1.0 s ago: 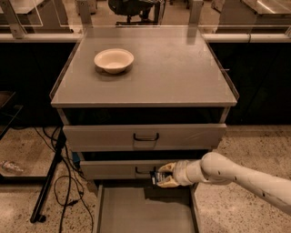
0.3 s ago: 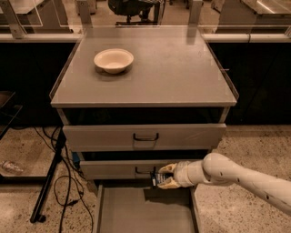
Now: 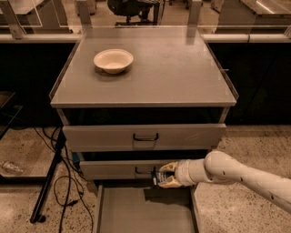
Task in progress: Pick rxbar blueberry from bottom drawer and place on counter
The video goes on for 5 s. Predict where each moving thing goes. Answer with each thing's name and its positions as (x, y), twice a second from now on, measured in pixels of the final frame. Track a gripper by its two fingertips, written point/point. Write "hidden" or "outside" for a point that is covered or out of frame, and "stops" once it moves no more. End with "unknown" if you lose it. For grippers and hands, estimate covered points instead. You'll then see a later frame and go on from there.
dark blue snack bar: (163, 178) (170, 164) (179, 148) (186, 141) (188, 148) (189, 133) (188, 118) (186, 102) (178, 84) (171, 73) (172, 80)
robot gripper: (160, 170)/(159, 185) (166, 156)/(165, 172) (174, 139)/(173, 156) (180, 132)/(179, 150) (182, 138)/(182, 157) (182, 123)/(182, 142) (182, 108)/(181, 126) (181, 91)/(180, 111) (174, 72)/(174, 94) (167, 61)/(168, 83) (167, 67)/(168, 89)

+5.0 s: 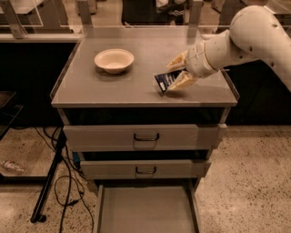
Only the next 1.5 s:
robot gripper: (167, 67)/(168, 89) (167, 67)/(168, 89) (166, 62)/(168, 85) (169, 47)/(176, 99)

